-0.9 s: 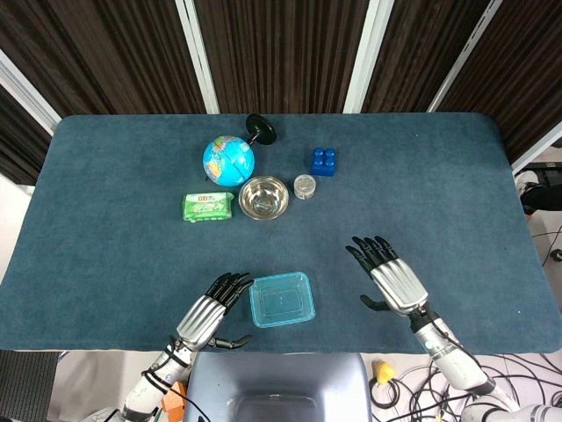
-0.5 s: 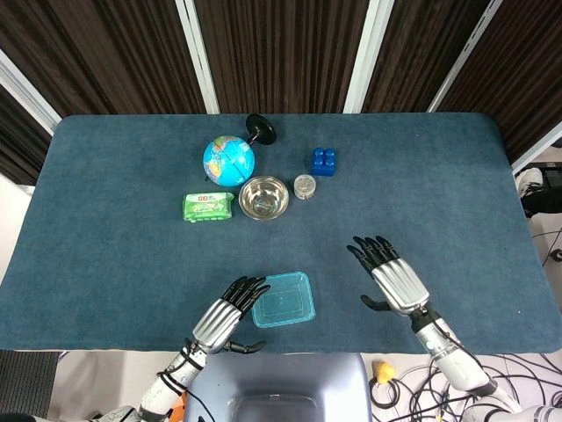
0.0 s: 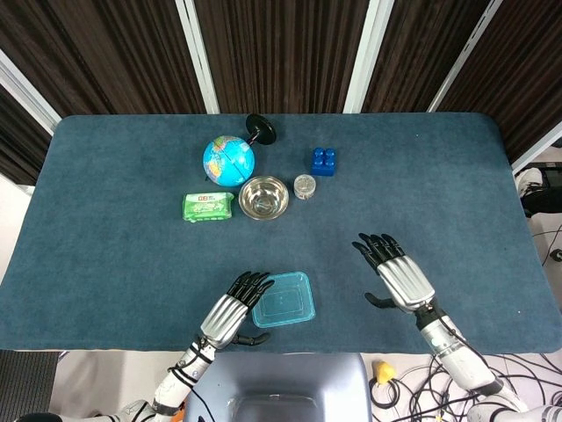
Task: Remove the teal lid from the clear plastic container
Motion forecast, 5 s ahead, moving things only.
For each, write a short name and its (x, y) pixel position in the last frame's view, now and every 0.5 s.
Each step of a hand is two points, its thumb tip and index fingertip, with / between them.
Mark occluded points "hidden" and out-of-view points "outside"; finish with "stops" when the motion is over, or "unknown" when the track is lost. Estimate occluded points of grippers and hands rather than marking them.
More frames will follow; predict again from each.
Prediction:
right robot hand: (365, 294)/(352, 243) (369, 293)/(356, 242) (351, 303)/(335, 259) (327, 322)/(311, 290) (314, 331)/(302, 310) (312, 331)/(305, 316) (310, 329)/(305, 317) (307, 328)/(305, 316) (305, 328)/(304, 316) stops

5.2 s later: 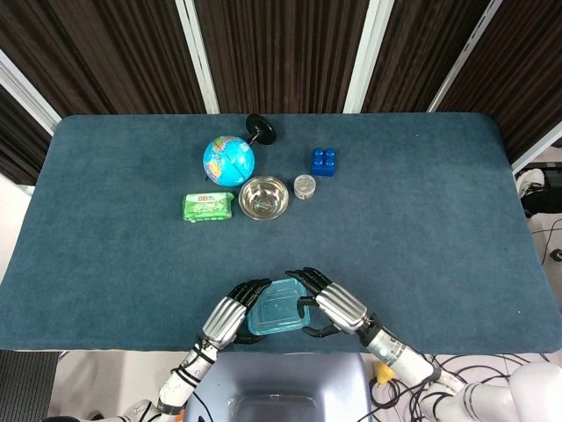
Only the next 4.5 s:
teal plastic lid: (278, 306) (277, 306) (275, 305) (275, 308) (278, 313) (280, 310) (297, 293) (321, 269) (348, 280) (364, 308)
left robot hand: (265, 335)/(271, 282) (264, 335)/(270, 283) (262, 336)/(267, 284) (261, 339)/(268, 287) (262, 345)/(271, 293) (261, 338)/(269, 287) (243, 315)/(247, 266) (212, 286)/(210, 238) (202, 287)/(198, 238) (179, 293)/(177, 244)
right robot hand: (302, 329)/(301, 316) (299, 327)/(300, 315) (296, 325)/(297, 312) (298, 323)/(296, 310) (306, 324)/(297, 309) (309, 326)/(302, 314) (325, 315)/(322, 306) (347, 296)/(345, 288) (364, 306)/(360, 290) (389, 332)/(371, 301)

